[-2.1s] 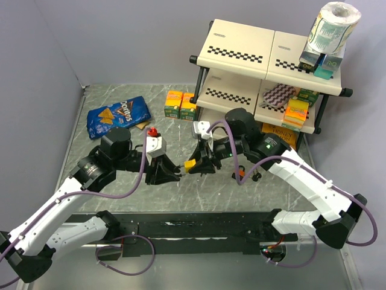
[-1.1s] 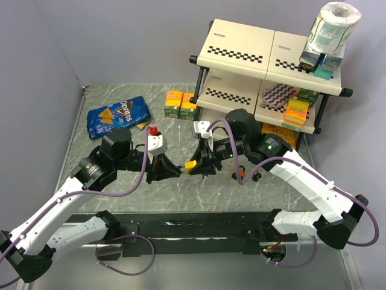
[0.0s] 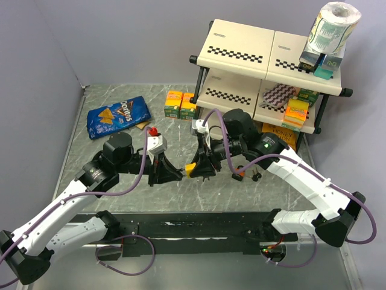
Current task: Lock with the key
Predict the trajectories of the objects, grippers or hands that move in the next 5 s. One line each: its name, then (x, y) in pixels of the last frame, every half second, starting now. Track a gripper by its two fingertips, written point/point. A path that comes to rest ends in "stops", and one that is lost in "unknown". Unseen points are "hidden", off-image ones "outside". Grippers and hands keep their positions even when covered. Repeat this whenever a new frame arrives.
yellow padlock: (188, 170) (187, 170) (188, 171) (188, 172) (185, 167) (182, 166) (182, 167) stops
small silver keys: (204, 177) (202, 178) (203, 179) (204, 180) (200, 174) (197, 172) (196, 173) (199, 170) (212, 164) (214, 175) (212, 177)
robot's left gripper: (183, 176)/(183, 177) (184, 175)/(184, 176) (186, 176)/(186, 177) (187, 178)/(187, 179) (182, 172)/(182, 173) (177, 170)/(177, 171) (177, 171)/(177, 172) (177, 170)/(177, 171) (174, 170)/(174, 171) (175, 173)/(175, 174) (175, 173)/(175, 174)
robot's right gripper: (188, 175)/(188, 168) (186, 175)/(186, 168) (187, 176)/(187, 169) (187, 178)/(187, 171) (185, 172)/(185, 165) (192, 169)/(191, 157) (192, 167)/(192, 163) (194, 165)/(194, 165) (211, 161)/(211, 161) (213, 172)/(213, 172) (210, 175)/(210, 175)

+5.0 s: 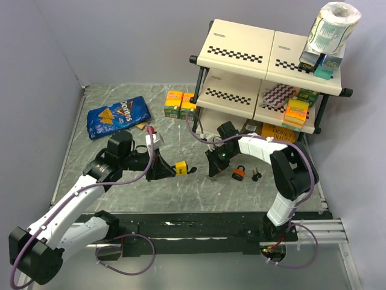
yellow padlock: (180, 169) (180, 172) (178, 173) (178, 183) (180, 186) (181, 188) (182, 190) (183, 194) (184, 194) (183, 188) (181, 191)
robot's left gripper: (175, 173)/(175, 174) (174, 177)/(174, 178) (172, 178)/(172, 178) (172, 185)/(172, 186) (175, 189)/(174, 190) (176, 191)/(176, 191) (177, 192)/(177, 192) (178, 197)/(177, 198) (178, 197)/(178, 198) (178, 191)/(178, 191) (176, 194)/(176, 195)
robot's right gripper: (210, 175)/(210, 175) (205, 171)/(212, 166) (206, 162)/(210, 145) (202, 193)/(196, 168) (194, 192)/(188, 170) (192, 192)/(187, 177) (191, 192)/(188, 182) (191, 195)/(189, 189) (191, 195)/(190, 189) (190, 187)/(190, 180) (187, 193)/(186, 185)

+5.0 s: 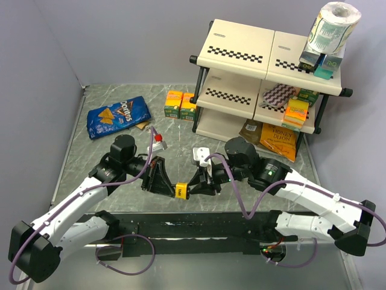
yellow padlock: (181, 191) (183, 181) (186, 170) hidden hidden hidden (198, 177) (196, 176) stops
robot's left gripper: (177, 194)/(176, 195) (177, 185)/(177, 186) (181, 174)/(182, 174) (181, 172)/(182, 173) (181, 172)/(182, 172) (160, 150)/(169, 150) (141, 137)/(153, 135) (144, 141)/(155, 138) (145, 142)/(156, 140) (137, 139)/(149, 133) (126, 133)/(140, 122)
robot's right gripper: (187, 192)/(186, 184) (195, 175)/(198, 154) (185, 180)/(184, 155) (182, 175)/(181, 154) (183, 174)/(182, 160) (190, 168)/(194, 156) (191, 180)/(201, 176) (190, 179)/(200, 177) (188, 177)/(199, 175) (184, 177)/(201, 174) (179, 164)/(198, 159)

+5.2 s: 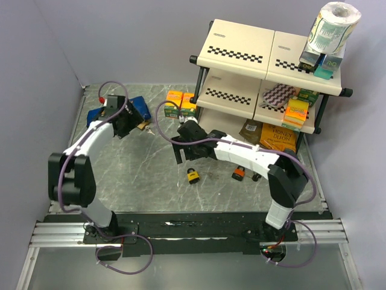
brass long-shackle padlock: (141, 124) (141, 124) (141, 124) (141, 124) (141, 124) (144, 136) (149, 154) stops
robot's left gripper: (128, 132)/(142, 122) (135, 131)/(148, 123) (136, 134)/(149, 126) (136, 130)/(150, 122) (137, 129)/(147, 123) (139, 146)/(150, 141) (145, 159)/(161, 153) (134, 133)/(152, 138) (145, 140)/(152, 152) (148, 149)/(153, 160) (149, 152)/(152, 158)
robot's right gripper: (179, 159)/(198, 153) (182, 150)/(201, 144) (185, 149)/(204, 142) (184, 149)/(203, 143) (185, 149)/(203, 143) (185, 149)/(204, 143) (186, 148)/(204, 140) (186, 147)/(203, 137) (187, 150)/(201, 137) stops

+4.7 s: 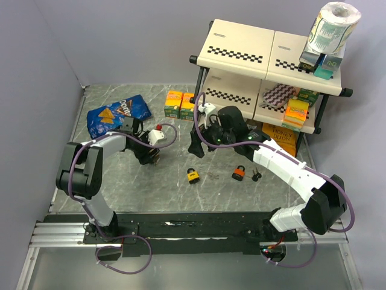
brass long-shackle padlock: (148, 153) (148, 152) (150, 144) (152, 141) (155, 138) (155, 139) (164, 145) (179, 149) (181, 156) stops
robot's left gripper: (147, 151)/(152, 162) (149, 152)/(152, 159) (147, 142)/(152, 148) (150, 140)/(157, 146) (154, 141)/(160, 147) (155, 139)/(162, 146) (147, 134)/(162, 151) (152, 141)/(164, 155) (154, 154)/(158, 174) (158, 157)/(160, 170) (165, 166)/(165, 168)
robot's right gripper: (189, 150)/(203, 138) (189, 150)/(203, 138) (181, 146)/(195, 140) (162, 141)/(174, 138) (156, 141)/(164, 140) (157, 142)/(160, 142) (166, 145)/(168, 144) (182, 148)/(183, 145) (186, 155)/(187, 152) stops

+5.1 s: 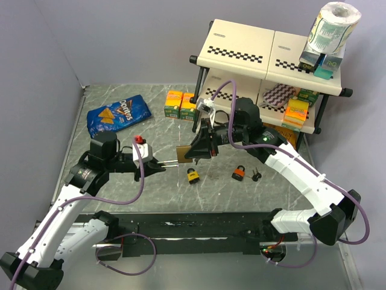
brass long-shackle padlock: (180, 156) (180, 156) (179, 156) (182, 165) (184, 165) (185, 166) (186, 168) (186, 171) (187, 173) (189, 172) (190, 170)
robot's left gripper: (165, 166)/(165, 168) (166, 163)/(166, 168) (166, 167)/(166, 168) (166, 170)/(166, 170) (168, 171)/(168, 172) (170, 173)/(170, 173) (170, 175)/(170, 176) (172, 177)/(172, 178) (177, 182)/(177, 182) (181, 186)/(181, 186) (180, 185)/(180, 185)
robot's right gripper: (184, 156)/(184, 153) (184, 156)/(184, 153) (183, 159)/(185, 147) (185, 155)/(189, 141) (192, 169)/(191, 149) (189, 174)/(187, 166) (188, 172)/(187, 167) (187, 175)/(186, 171) (188, 179)/(187, 176) (187, 183)/(186, 180) (185, 183)/(182, 173)

